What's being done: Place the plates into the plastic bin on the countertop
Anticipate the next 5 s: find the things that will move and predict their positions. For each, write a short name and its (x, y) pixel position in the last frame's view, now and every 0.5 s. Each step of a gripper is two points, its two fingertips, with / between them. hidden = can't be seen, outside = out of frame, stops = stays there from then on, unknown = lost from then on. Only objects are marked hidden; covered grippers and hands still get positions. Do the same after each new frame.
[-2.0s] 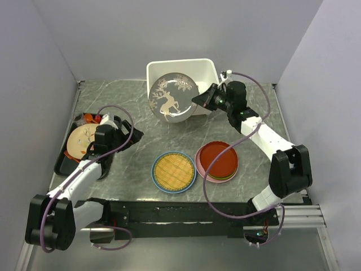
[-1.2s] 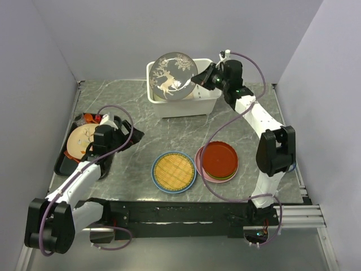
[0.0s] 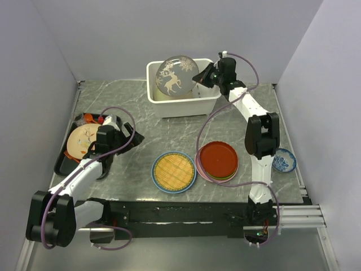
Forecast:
grey deer plate: (177, 76) (178, 80) (178, 87) (178, 89) (178, 90) (181, 91) stops
robot's left gripper: (129, 145)/(143, 137) (129, 146)/(143, 138) (130, 146)/(144, 138) (130, 146)/(144, 138) (130, 146)/(144, 138) (131, 146)/(145, 139) (131, 146)/(145, 139) (140, 146)/(154, 141) (162, 143)/(177, 140) (181, 142)/(195, 142) (192, 146)/(203, 146)
robot's right gripper: (194, 78)/(194, 78) (194, 82)/(194, 82) (194, 90)/(194, 90) (191, 87)/(194, 89) (190, 88)/(196, 92) (196, 88)/(206, 92) (194, 81)/(205, 84) (201, 84)/(212, 86) (210, 111)/(222, 114) (219, 132)/(230, 135) (227, 136)/(236, 141)

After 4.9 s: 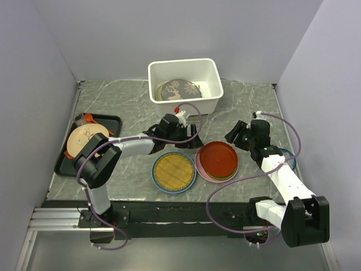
red scalloped plate: (219, 159) (219, 159) (218, 158) (217, 159) (212, 152) (202, 149) (189, 143) (184, 139) (183, 138) (184, 138) (182, 129)
robot's left gripper: (191, 145)/(203, 145) (199, 151)/(206, 151) (203, 153)/(203, 153) (201, 154)/(201, 154) (196, 146)/(196, 146) (186, 144)/(186, 144) (169, 138)/(169, 138) (167, 137)/(167, 137) (157, 139)/(172, 136) (148, 135)/(164, 132) (136, 139)/(151, 133)
robot's right gripper: (226, 136)/(236, 141) (228, 136)/(237, 141) (227, 137)/(236, 142) (227, 136)/(236, 141) (226, 136)/(234, 141) (214, 137)/(223, 141) (201, 137)/(210, 140) (190, 137)/(195, 139) (192, 137)/(193, 137) (192, 137)/(193, 138) (190, 128)/(192, 129)

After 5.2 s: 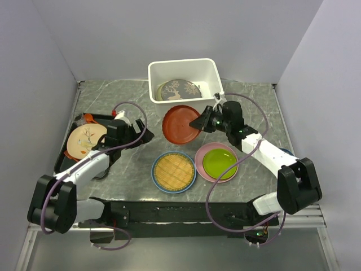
red scalloped plate: (182, 125) (182, 105) (181, 87) (183, 78) (180, 72) (180, 75) (180, 79) (180, 80) (180, 82) (180, 89) (183, 91)
robot's left gripper: (138, 140)/(153, 135) (144, 143)/(158, 138) stops
robot's right gripper: (190, 123)/(192, 124) (191, 93)/(192, 94) (190, 86)/(191, 87) (191, 78)/(192, 79) (189, 74)/(190, 74) (188, 77)/(190, 78) (188, 79)/(189, 80) (187, 81)/(188, 82) (186, 81)/(189, 82) (185, 88)/(190, 92) (189, 84)/(199, 89)

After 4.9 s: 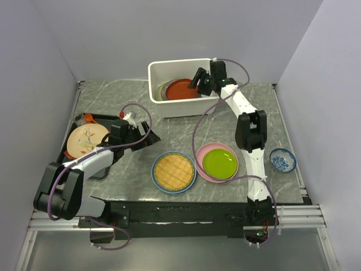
yellow woven plate: (174, 172) (174, 172) (174, 172) (174, 172) (174, 172) (174, 172) (174, 172) (176, 172) (177, 170) (174, 164) (170, 157)
blue plate: (174, 172) (174, 172) (174, 172) (174, 172) (174, 172) (174, 172) (174, 172) (176, 172) (178, 172) (181, 171) (183, 171)
pink plate: (217, 163) (217, 163) (217, 163) (217, 163) (217, 163) (217, 163) (217, 163) (218, 162) (221, 162) (223, 161) (225, 161)
lime green plate: (220, 164) (220, 164) (220, 164) (220, 164) (220, 164) (220, 164) (220, 164) (222, 163) (223, 163) (225, 163) (227, 162)
robot's left gripper: (146, 144)/(160, 139) (147, 142)/(160, 137) (152, 144)/(165, 140) (154, 146)/(168, 143) (152, 151)/(167, 149) (153, 158)/(168, 156) (156, 162)/(171, 161) (157, 164)/(173, 164) (165, 167)/(167, 167) (166, 161)/(166, 161) (155, 151)/(156, 151)
robot's right gripper: (188, 87)/(197, 92) (185, 77)/(197, 81) (188, 77)/(201, 80) (189, 92)/(202, 95) (182, 116)/(194, 117) (181, 134)/(193, 135) (182, 141)/(193, 143) (183, 143)/(194, 144) (185, 147)/(196, 148) stops

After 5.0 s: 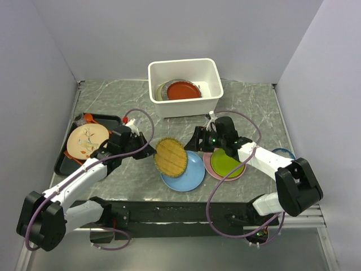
yellow woven plate: (170, 158) (170, 152) (169, 150) (173, 148) (174, 147) (173, 148) (175, 149) (178, 149) (183, 146) (180, 130) (172, 100)
robot's left gripper: (155, 151)/(156, 151) (153, 147)/(153, 147) (152, 145)/(152, 145) (155, 144)/(155, 144) (156, 142)/(156, 142) (152, 145)/(156, 143) (145, 144)/(157, 140) (137, 145)/(152, 140) (142, 146)/(157, 141) (141, 146)/(156, 141) (139, 146)/(155, 140)
robot's right gripper: (185, 147)/(195, 148) (183, 148)/(192, 149) (184, 148)/(191, 149) (182, 148)/(188, 149) (183, 148)/(184, 148) (183, 148)/(183, 148) (185, 149)/(185, 149) (187, 150)/(188, 150) (195, 149)/(195, 149) (189, 130)/(190, 130) (182, 100)/(182, 100)

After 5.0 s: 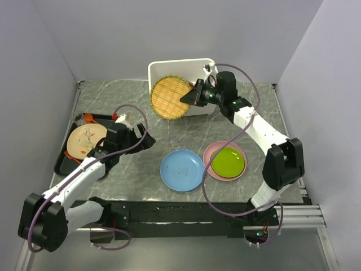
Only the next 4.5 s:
yellow woven plate: (171, 97) (173, 83) (178, 73) (179, 68) (181, 69) (183, 73) (181, 79) (179, 84) (180, 86) (183, 88)
robot's right gripper: (181, 99)/(181, 99) (184, 86)/(184, 86) (187, 77)/(187, 77) (188, 71)/(188, 72) (189, 73)/(189, 73) (191, 77)/(191, 77) (188, 82)/(189, 82) (187, 86)/(187, 86) (185, 86)/(192, 90) (190, 81)/(202, 85)

